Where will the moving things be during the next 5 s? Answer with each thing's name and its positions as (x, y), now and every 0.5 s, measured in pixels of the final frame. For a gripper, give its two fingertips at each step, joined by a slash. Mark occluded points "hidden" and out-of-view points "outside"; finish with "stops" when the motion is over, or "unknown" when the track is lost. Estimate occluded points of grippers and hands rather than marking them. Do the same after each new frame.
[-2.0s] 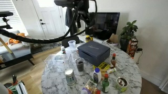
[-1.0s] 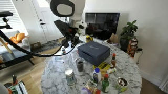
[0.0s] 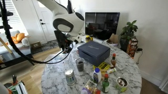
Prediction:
gripper: (65, 53)/(62, 46) (62, 59)/(59, 50) (58, 62)/(56, 54) (59, 63)/(58, 54) (60, 63)/(58, 54) (60, 63)/(58, 54) (60, 62)/(58, 54) (61, 61)/(60, 54) (61, 58)/(61, 55) (62, 54)/(62, 53) (61, 53)/(61, 53)

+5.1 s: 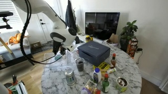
clear plastic bin: (57, 60) (57, 60) (58, 60) (59, 61) (60, 64) (61, 66) stops
gripper: (61, 53)/(61, 53) (60, 53)/(60, 53) (61, 53)/(61, 53) (62, 54)/(62, 54) (62, 55)/(61, 54) (64, 53)/(61, 50) (65, 54)/(62, 49) (74, 59)/(72, 52) (80, 61)/(76, 55) (82, 61)/(78, 56) (86, 64)/(80, 59)

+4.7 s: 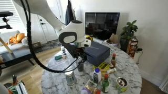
clear cup with dark contents: (80, 64) (80, 64) (80, 64) (81, 65) (81, 62) (75, 55) (67, 52) (66, 54) (66, 56) (65, 58) (66, 59)
gripper: (84, 62)/(79, 56) (86, 65)/(80, 60) (85, 66)/(81, 63) (84, 64)/(83, 64) (85, 62)/(85, 62) (79, 54)/(78, 54) (67, 50)/(67, 49) (65, 52)/(65, 51) (68, 55)/(68, 55) (68, 58)/(68, 58) (69, 58)/(69, 58)

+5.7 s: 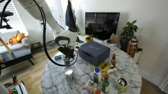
gripper: (69, 59)/(69, 59) (69, 59)/(68, 59) (70, 60)/(66, 58) (70, 58)/(64, 54) (70, 55)/(64, 49) (72, 63)/(69, 54) (72, 65)/(70, 56) (71, 71)/(71, 62) (69, 75)/(71, 66) (68, 77)/(70, 68) (68, 79)/(71, 69)

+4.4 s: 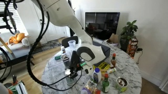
silver tin can: (70, 77) (70, 77) (71, 76) (71, 75) (73, 74) (74, 72) (74, 72) (74, 72) (73, 72) (75, 71) (79, 70)
gripper: (68, 77)/(70, 67) (68, 79)/(71, 69) (68, 78)/(71, 70) (70, 76)/(72, 69) (74, 72)/(76, 66) (74, 70)/(76, 64) (71, 73)/(74, 65) (69, 72)/(73, 65) (69, 73)/(73, 66) (70, 72)/(74, 66) (74, 70)/(77, 64)

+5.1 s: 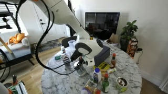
silver tin can: (80, 69) (81, 69) (81, 70) (80, 70) (80, 70) (81, 70) (82, 70) (85, 69) stops
gripper: (75, 69)/(78, 64) (77, 70)/(79, 64) (74, 70)/(77, 64) (72, 68)/(76, 61) (72, 69)/(76, 61) (73, 69)/(78, 62) (77, 68)/(82, 61) (80, 67)/(86, 61) (81, 68)/(87, 61) (81, 68)/(87, 62) (82, 69)/(87, 64)

